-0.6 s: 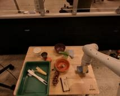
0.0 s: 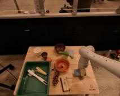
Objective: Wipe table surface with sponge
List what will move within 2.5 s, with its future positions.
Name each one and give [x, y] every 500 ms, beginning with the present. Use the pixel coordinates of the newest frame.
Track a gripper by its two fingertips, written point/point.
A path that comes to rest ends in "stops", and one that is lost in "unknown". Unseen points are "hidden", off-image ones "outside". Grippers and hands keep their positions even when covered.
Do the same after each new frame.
blue sponge: [80, 73] [85, 75] [83, 71] [79, 73] [81, 76] [82, 73]
robot's right gripper: [79, 72]/[79, 72] [84, 75]/[84, 74] [83, 71]/[82, 71] [79, 72]/[78, 72] [80, 75]/[80, 75] [81, 73]/[81, 72]

